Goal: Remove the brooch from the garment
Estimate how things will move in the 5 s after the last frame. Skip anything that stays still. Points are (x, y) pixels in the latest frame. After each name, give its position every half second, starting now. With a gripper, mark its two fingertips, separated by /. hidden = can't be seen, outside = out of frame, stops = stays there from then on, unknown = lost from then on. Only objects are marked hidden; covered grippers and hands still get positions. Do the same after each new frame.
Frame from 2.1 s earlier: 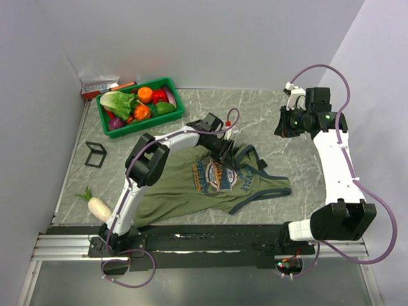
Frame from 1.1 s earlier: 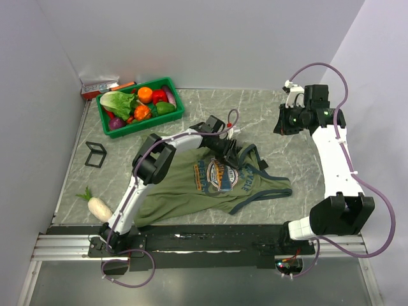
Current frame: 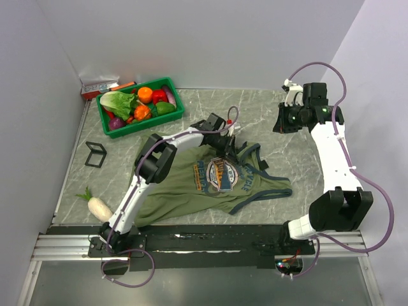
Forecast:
olive green tank top: (199, 180) (189, 178) (188, 178) (183, 179) (177, 180) stops
robot's left gripper: (238, 164)/(238, 164) (208, 156)/(208, 156) (205, 151)/(205, 151) (191, 146)/(191, 146) (157, 164)/(157, 164) (143, 170)/(143, 170) (165, 172)/(165, 172) (182, 198)/(182, 198) (191, 201)/(191, 201) (183, 190)/(189, 194) (161, 156)/(173, 161)
robot's right gripper: (274, 129)/(274, 129) (274, 126)/(274, 126) (274, 129)/(274, 129) (274, 134)/(274, 134) (274, 133)/(274, 133) (267, 133)/(267, 133) (251, 137)/(251, 137) (247, 141)/(247, 141) (248, 145)/(248, 145) (245, 146)/(245, 146) (223, 160)/(223, 160)

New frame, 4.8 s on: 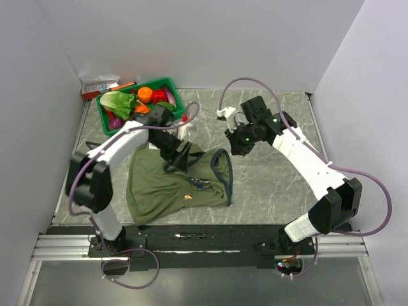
robot's left gripper: (178, 165)/(187, 172) (136, 141)/(153, 142) (113, 130)/(133, 127) (109, 131)/(129, 127) (110, 133)/(129, 128) (111, 134)/(130, 130) stops
robot's right gripper: (232, 153)/(232, 153) (206, 181)/(206, 181) (190, 193)/(190, 193) (185, 191)/(185, 191) (186, 195)/(186, 195) stops

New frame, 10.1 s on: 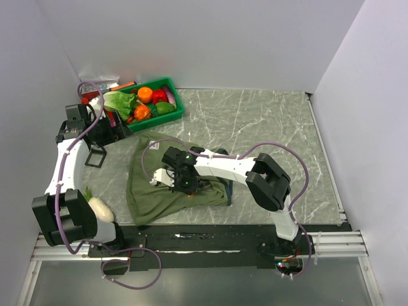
small gold brooch: (191, 196) (191, 196) (189, 196) (190, 196) (191, 196) (191, 196) (195, 196) (195, 194) (190, 183) (184, 168) (180, 166)
robot's left gripper: (115, 140)/(132, 133) (115, 140)/(132, 133) (115, 140)/(132, 133) (115, 140)/(132, 133) (115, 140)/(132, 133) (110, 128)/(128, 122) (100, 121)/(121, 117) (99, 117)/(120, 114) (116, 147)/(134, 141) (142, 165)/(153, 157) (147, 169)/(158, 159)
robot's right gripper: (189, 195)/(189, 195) (189, 196)/(189, 196) (188, 195)/(188, 195) (188, 195)/(188, 195) (189, 195)/(189, 195) (188, 195)/(188, 195) (189, 195)/(189, 195) (194, 195)/(194, 195) (188, 180)/(188, 180) (182, 163)/(182, 163) (175, 168)/(178, 163)

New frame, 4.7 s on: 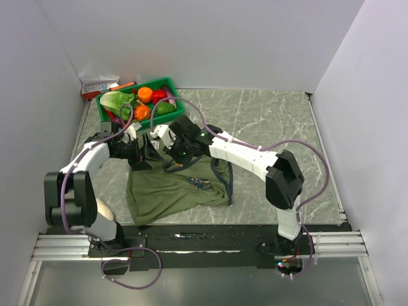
small gold brooch: (179, 165) (180, 167) (180, 162) (179, 159) (179, 159) (179, 159) (178, 160) (172, 159) (165, 157) hidden hidden
robot's left gripper: (152, 167)/(163, 159) (149, 169)/(160, 160) (156, 169)/(165, 162) (168, 164)/(171, 160) (174, 162)/(177, 159) (176, 161)/(177, 159) (177, 161)/(177, 161) (173, 162)/(173, 162) (135, 150)/(135, 150) (87, 168)/(87, 168) (84, 155)/(84, 155)
robot's right gripper: (177, 162)/(178, 162) (178, 167)/(182, 160) (180, 161)/(185, 154) (179, 156)/(184, 150) (177, 156)/(182, 149) (176, 156)/(181, 150) (175, 159)/(180, 152) (182, 150)/(189, 142) (204, 162)/(211, 154) (208, 159)/(215, 151) (206, 165)/(213, 154)

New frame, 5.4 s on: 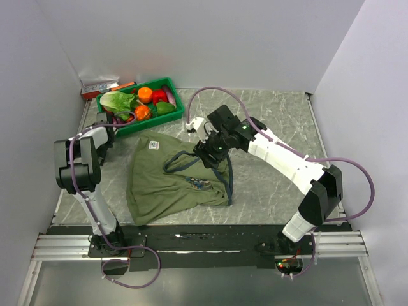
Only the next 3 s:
robot's left gripper: (88, 159)/(88, 159) (90, 156)/(90, 156) (92, 155)/(92, 155) (94, 156)/(94, 156) (95, 155)/(98, 156) (97, 151)/(107, 153) (91, 113)/(114, 114)
robot's right gripper: (206, 166)/(212, 155) (206, 166)/(212, 154) (205, 167)/(211, 156) (205, 168)/(211, 156) (205, 168)/(211, 155) (205, 168)/(212, 155) (217, 109)/(234, 92)

